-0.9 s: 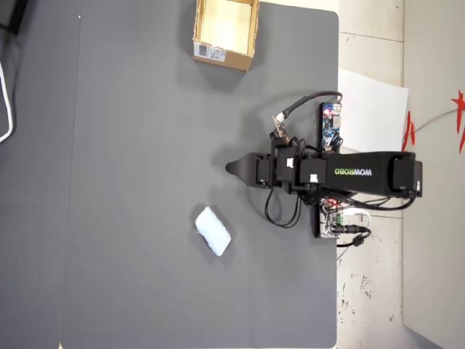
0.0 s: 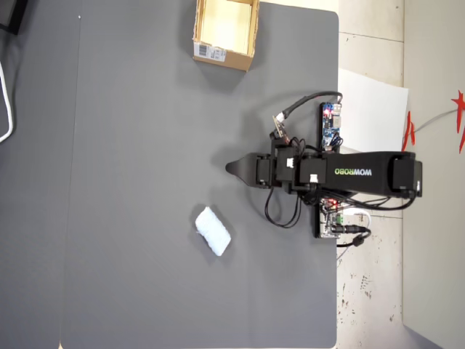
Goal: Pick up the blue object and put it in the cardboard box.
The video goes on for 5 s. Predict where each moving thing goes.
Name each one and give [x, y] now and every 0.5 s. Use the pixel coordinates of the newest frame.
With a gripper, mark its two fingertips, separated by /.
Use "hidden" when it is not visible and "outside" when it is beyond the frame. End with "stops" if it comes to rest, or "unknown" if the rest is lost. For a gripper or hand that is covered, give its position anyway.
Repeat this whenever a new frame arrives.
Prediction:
light blue sponge: [213, 231] [213, 231] [213, 231] [213, 231] [213, 231] [213, 231] [213, 231] [213, 231] [213, 230] [216, 222] [211, 201]
black robot gripper: [226, 168]/[229, 169] [226, 168]/[229, 169] [226, 168]/[229, 169] [226, 170]/[229, 170] [226, 178]/[229, 176] [228, 212]/[236, 198] [218, 228]/[227, 208] [209, 240]/[220, 216] [205, 242]/[216, 222] [208, 230]/[217, 217] [203, 203]/[214, 198]

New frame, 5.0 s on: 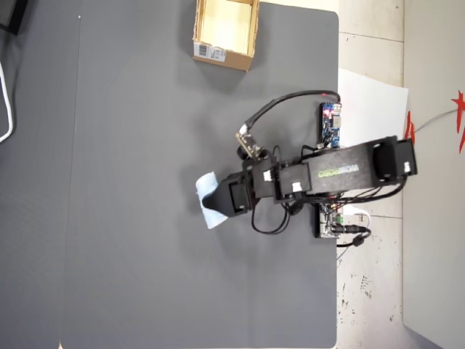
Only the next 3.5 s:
light blue sponge: [211, 201] [220, 143] [224, 67] [228, 19] [227, 21] [226, 24] [225, 28] [225, 28]
black robot gripper: [203, 203]/[214, 198] [215, 136]/[223, 143] [226, 52]/[231, 73] [232, 5]/[234, 30] [222, 21]/[228, 49] [214, 52]/[222, 77] [216, 130]/[221, 135] [226, 155]/[229, 156]

